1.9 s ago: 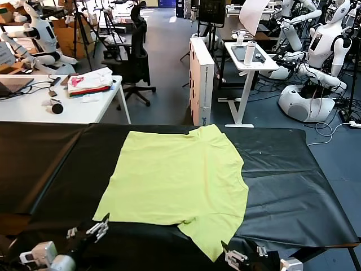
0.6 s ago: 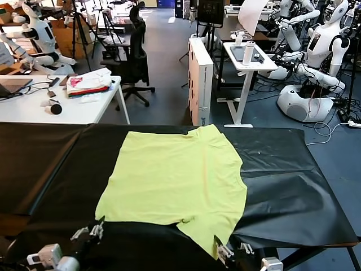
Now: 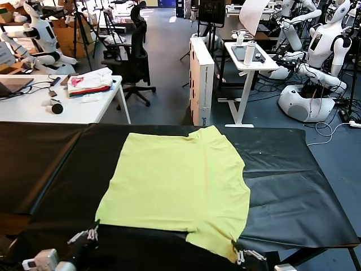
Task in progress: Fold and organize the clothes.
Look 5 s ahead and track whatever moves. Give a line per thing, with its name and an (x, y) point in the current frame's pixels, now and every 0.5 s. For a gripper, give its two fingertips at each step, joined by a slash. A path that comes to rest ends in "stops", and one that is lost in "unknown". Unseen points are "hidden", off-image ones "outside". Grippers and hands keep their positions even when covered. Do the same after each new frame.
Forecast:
yellow-green T-shirt: (179, 186) (180, 191) (181, 177) (180, 171) (180, 169) (180, 169) (180, 169) (180, 169) (179, 173) (177, 183) (175, 188)
robot's left gripper: (98, 221)/(101, 220) (98, 213)/(100, 212) (105, 186)/(107, 185) (111, 174)/(113, 174) (111, 171)/(113, 171) (99, 176)/(119, 171) (103, 192)/(125, 187) (106, 193)/(123, 189) (108, 195)/(110, 195) (99, 211)/(102, 210) (81, 224)/(102, 220)
robot's right gripper: (239, 242)/(236, 243) (236, 219)/(234, 220) (237, 195)/(235, 195) (235, 176)/(233, 176) (229, 171)/(227, 171) (246, 177)/(226, 181) (252, 192)/(231, 199) (245, 199)/(236, 202) (248, 209)/(246, 210) (247, 222)/(245, 222) (255, 214)/(232, 222)

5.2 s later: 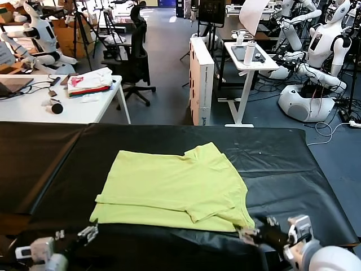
yellow-green T-shirt: (174, 190) (174, 190) (174, 190) (174, 190) (174, 190) (175, 191) (175, 192) (176, 193) (175, 199) (175, 202) (175, 203)
robot's left gripper: (73, 218)/(99, 214) (88, 175)/(109, 170) (110, 157)/(128, 153) (112, 148)/(130, 145) (114, 152)/(129, 149) (123, 151)/(125, 150) (121, 149)/(123, 149) (118, 156)/(120, 156) (108, 169)/(110, 169) (103, 188)/(105, 187) (96, 198)/(107, 196)
robot's right gripper: (252, 192)/(230, 197) (248, 157)/(229, 160) (237, 148)/(219, 150) (234, 148)/(217, 150) (230, 151)/(216, 153) (224, 153)/(222, 153) (227, 143)/(225, 143) (236, 156)/(234, 156) (237, 184)/(235, 184) (237, 193)/(236, 194) (237, 190)/(230, 193)

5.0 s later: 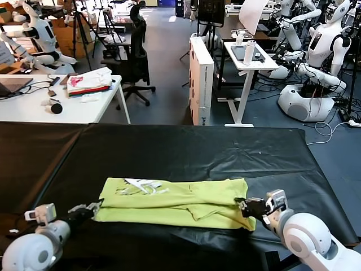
yellow-green T-shirt: (175, 203) (175, 203) (175, 203) (175, 203) (175, 197) (175, 197) (175, 197) (175, 197) (175, 197) (169, 197) (161, 198)
robot's left gripper: (96, 198)/(107, 196) (86, 186)/(107, 182) (103, 179)/(122, 175) (107, 179)/(121, 176) (110, 176)/(112, 176) (99, 173)/(114, 170) (94, 187)/(111, 181) (97, 194)/(112, 187) (104, 196)/(120, 191) (109, 196)/(117, 193) (95, 194)/(97, 193)
robot's right gripper: (237, 190)/(230, 193) (254, 171)/(234, 174) (252, 176)/(232, 178) (242, 177)/(235, 178) (245, 173)/(243, 173) (250, 160)/(234, 162) (264, 156)/(242, 166) (278, 170)/(254, 179) stops

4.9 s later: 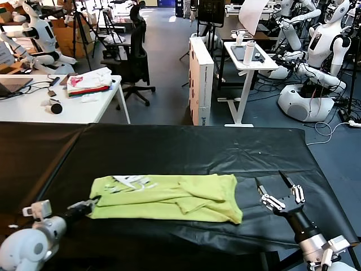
yellow-green T-shirt: (165, 198) (146, 198) (166, 198) (175, 197) (177, 198) (179, 198) stops
robot's left gripper: (101, 195)/(103, 195) (83, 187)/(86, 187) (152, 191)/(154, 190) (185, 187)/(188, 187) (201, 188)/(203, 188) (204, 193)/(211, 192) (197, 193)/(216, 192) (144, 177)/(163, 177) (132, 184)/(151, 182) (140, 189)/(158, 186) (148, 189)/(156, 187)
robot's right gripper: (280, 169)/(256, 176) (278, 172)/(253, 178) (279, 177)/(254, 182) (278, 179)/(253, 184) (278, 180)/(253, 184) (275, 180)/(251, 185) (265, 180)/(242, 186) (253, 181)/(230, 190) (255, 182)/(232, 191) stops

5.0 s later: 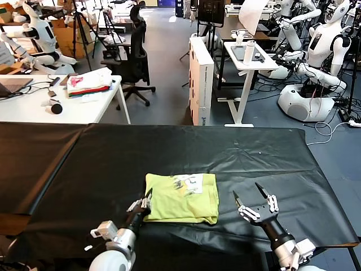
yellow-green T-shirt: (181, 199) (164, 196) (100, 186) (112, 183) (148, 186) (157, 189) (157, 189) (172, 189) (185, 188) stops
robot's left gripper: (148, 189)/(156, 187) (140, 183)/(142, 182) (84, 167)/(88, 167) (113, 165)/(116, 165) (171, 175)/(174, 174) (185, 181)/(195, 179) (141, 147)/(164, 146) (116, 148)/(142, 149) (106, 149)/(132, 150) (99, 169)/(124, 168) (89, 207)/(116, 207)
robot's right gripper: (256, 181)/(233, 189) (255, 179)/(232, 187) (252, 180)/(229, 187) (253, 182)/(230, 189) (241, 186)/(220, 193) (224, 185)/(205, 190) (202, 193)/(183, 197) (189, 195)/(187, 196) (218, 190)/(216, 190) (260, 169)/(237, 176) (291, 206)/(263, 209)

